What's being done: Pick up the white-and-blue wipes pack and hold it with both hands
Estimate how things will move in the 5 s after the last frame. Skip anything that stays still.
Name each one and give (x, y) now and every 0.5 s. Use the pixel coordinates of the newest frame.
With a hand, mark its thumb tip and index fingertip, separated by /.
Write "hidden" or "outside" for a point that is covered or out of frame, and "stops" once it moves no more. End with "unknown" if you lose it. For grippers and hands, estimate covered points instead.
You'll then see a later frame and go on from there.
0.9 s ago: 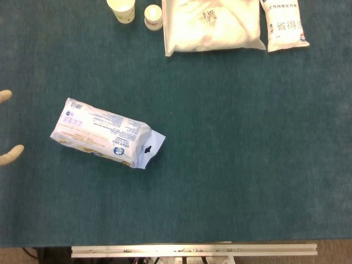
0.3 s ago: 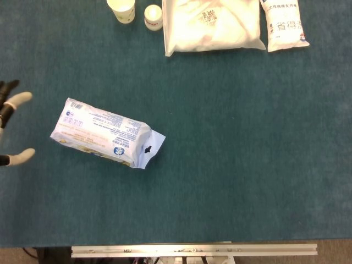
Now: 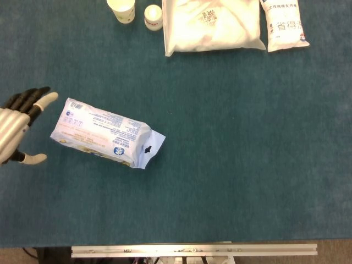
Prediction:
white-and-blue wipes pack: (106, 134) (106, 134) (106, 134) (114, 135) (127, 123) (145, 118) (158, 118) (163, 121) (166, 124) (169, 125) (172, 124)
left robot hand: (46, 157)/(57, 95) (55, 152)/(76, 96) (69, 151)/(90, 98) (84, 148)/(96, 112) (97, 141)/(105, 100) (116, 139)/(119, 96) (128, 140)/(132, 97) (133, 143)/(138, 97) (132, 147)/(141, 95) (119, 144)/(128, 84) (102, 137)/(108, 71)
right robot hand: outside outside outside outside (326, 125)/(329, 61) (253, 142)/(239, 73) (213, 145)/(193, 79) (193, 147)/(170, 84) (191, 143)/(169, 92) (192, 141)/(171, 97) (196, 142)/(175, 96)

